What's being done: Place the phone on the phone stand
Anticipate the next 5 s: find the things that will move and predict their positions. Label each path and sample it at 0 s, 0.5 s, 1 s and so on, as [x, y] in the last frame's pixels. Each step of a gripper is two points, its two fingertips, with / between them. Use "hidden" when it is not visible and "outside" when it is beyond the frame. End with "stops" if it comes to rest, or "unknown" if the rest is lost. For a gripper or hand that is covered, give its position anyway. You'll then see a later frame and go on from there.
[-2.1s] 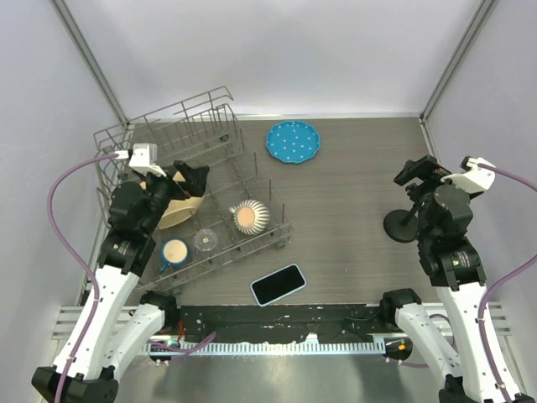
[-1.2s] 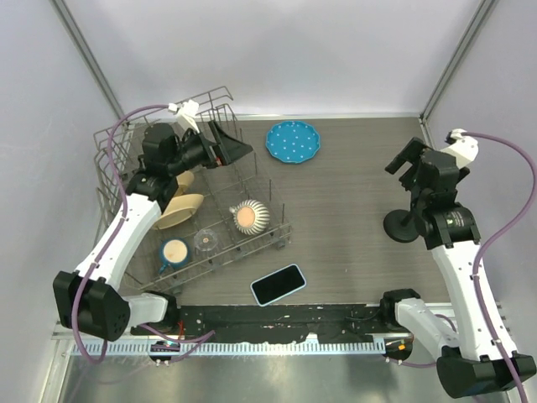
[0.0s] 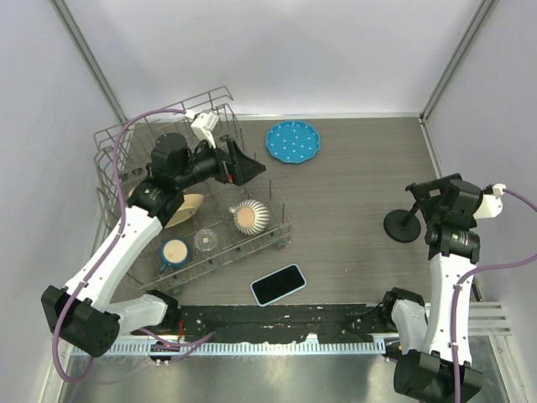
black phone stand: [407, 215] [407, 214] [406, 213] [394, 211] [360, 203] [318, 197] [330, 205] [338, 210] [332, 204] [317, 195] [321, 197]
robot's left gripper: [244, 161]/[264, 166] [244, 162]/[265, 168] [245, 163]/[265, 168] [246, 164]/[266, 169] [248, 166]/[269, 171] [250, 169]/[271, 173] [255, 172]/[275, 176] [265, 179]/[285, 185] stops
robot's right gripper: [422, 186]/[433, 215] [419, 186]/[424, 211] [416, 185]/[419, 201] [398, 178]/[400, 190] [345, 168]/[347, 174] [320, 174]/[320, 178] [340, 184]/[339, 188] [349, 190]/[350, 195] [330, 178]/[331, 182] [319, 171]/[318, 175] [338, 177]/[337, 181]

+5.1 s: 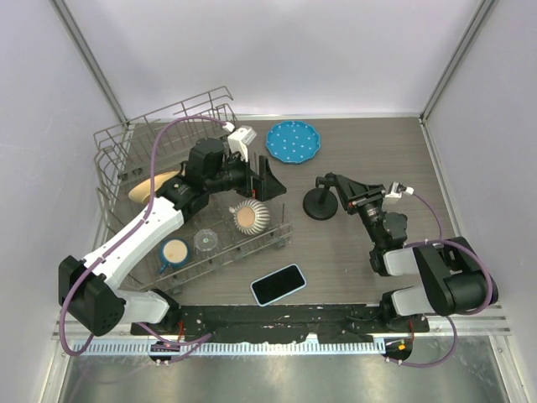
black phone stand: [322, 197] [323, 196] [324, 197] [328, 201] [335, 201] [338, 199] [338, 199] [338, 199] [332, 194] [311, 209] [312, 206]
robot's right gripper: [338, 177]/[337, 181] [338, 173]/[339, 178] [337, 174]/[348, 188] [349, 190]/[368, 201] [337, 188]/[355, 195] [349, 176]/[368, 186] [335, 186]/[349, 192] [337, 181]/[345, 182] [324, 183]/[331, 180] [312, 194]/[317, 188] [321, 192]/[346, 184]

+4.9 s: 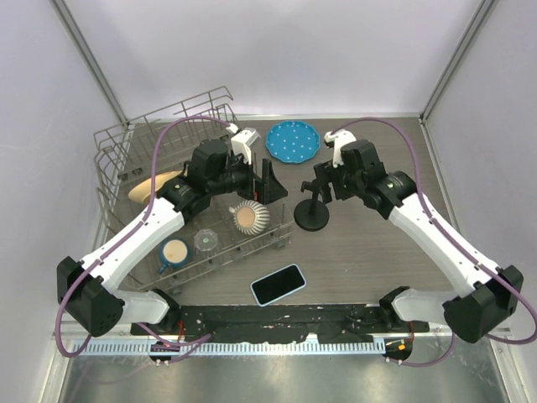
phone in light blue case: [278, 285] [278, 285] [278, 285] [278, 285] [278, 285] [278, 285] [287, 281] [308, 272] [315, 269] stops
robot's left gripper: [265, 183]/[287, 192] [266, 184]/[288, 193] [267, 185]/[288, 193] [261, 179]/[284, 188] [214, 165]/[244, 168] [180, 163]/[212, 159] [181, 162]/[213, 158] [187, 162]/[219, 160] [191, 163]/[222, 161] stops
robot's right gripper: [321, 191]/[346, 181] [320, 193]/[334, 191] [330, 191]/[335, 190] [326, 195]/[351, 190] [273, 272]/[289, 248] [244, 297]/[248, 290] [249, 293]/[249, 293] [296, 271]/[296, 271] [309, 241]/[335, 244] [311, 242]/[336, 256] [314, 255]/[337, 272]

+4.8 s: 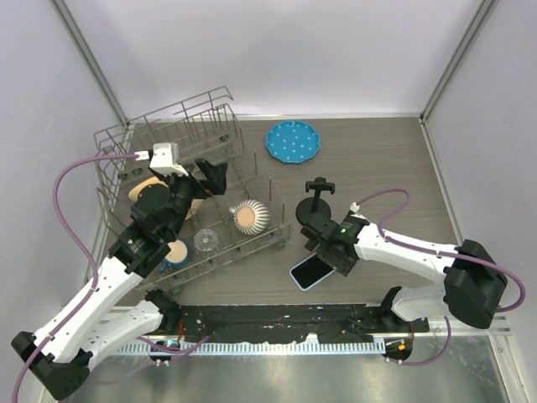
phone in light blue case: [315, 269] [315, 269] [315, 269] [315, 269] [314, 268] [311, 265] [312, 266] [325, 268] [336, 265] [342, 263] [342, 263]
robot's left gripper: [194, 163]/[225, 162] [195, 163]/[226, 162] [196, 164]/[227, 163] [198, 164]/[228, 163] [198, 164]/[229, 163] [198, 163]/[229, 163] [198, 163]/[229, 162] [214, 162]/[244, 164] [268, 183]/[289, 192] [263, 177]/[285, 188] [261, 175]/[283, 186]
robot's right gripper: [314, 251]/[337, 268] [311, 253]/[332, 272] [312, 253]/[333, 272] [318, 255]/[339, 274] [314, 250]/[335, 269] [307, 245]/[330, 260] [311, 248]/[331, 262] [326, 240]/[345, 255] [340, 215]/[340, 215] [324, 227]/[347, 238] [344, 241]/[365, 256]

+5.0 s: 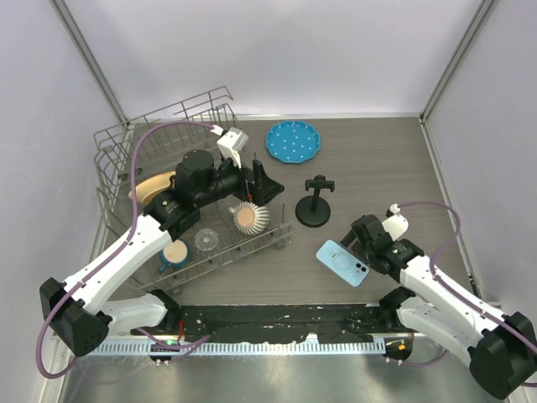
phone in light blue case: [342, 263] [341, 264] [318, 270] [314, 270] [309, 269] [305, 267] [308, 262] [320, 234] [328, 202] [322, 195] [317, 193]
robot's left gripper: [261, 175]/[283, 186] [260, 175]/[283, 185] [260, 175]/[283, 185] [260, 174]/[283, 185] [260, 174]/[283, 186] [260, 174]/[282, 185] [259, 174]/[282, 185] [264, 178]/[285, 190] [296, 207]/[310, 230] [295, 207]/[309, 225] [302, 215]/[303, 216]
robot's right gripper: [346, 241]/[367, 256] [335, 242]/[354, 256] [311, 263]/[332, 273] [302, 268]/[328, 271] [298, 270]/[323, 272] [293, 270]/[318, 269] [297, 263]/[321, 265] [311, 231]/[328, 240] [321, 194]/[336, 207] [315, 190]/[329, 203] [307, 190]/[320, 202]

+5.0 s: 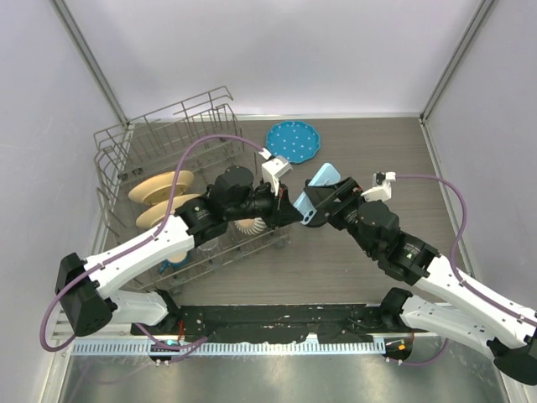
phone in light blue case: [316, 193] [326, 193] [315, 187] [282, 180] [266, 182] [267, 185] [266, 188] [278, 190] [317, 199] [325, 221] [306, 232]
robot's left gripper: [302, 216]/[303, 216] [308, 217]/[310, 218] [300, 209]/[302, 209] [268, 196]/[269, 195] [260, 204]/[261, 202] [261, 204]/[262, 201] [262, 198]/[263, 195] [264, 205]/[264, 182] [237, 181]/[251, 181] [274, 170]/[286, 171] [290, 217]/[294, 227]
robot's right gripper: [306, 190]/[320, 202] [314, 193]/[334, 200] [315, 211]/[339, 211] [301, 211]/[324, 194] [276, 209]/[296, 184] [263, 205]/[276, 182] [264, 191]/[266, 188] [273, 190]/[277, 186] [317, 198]/[322, 195] [328, 218]/[332, 216] [302, 232]/[304, 229]

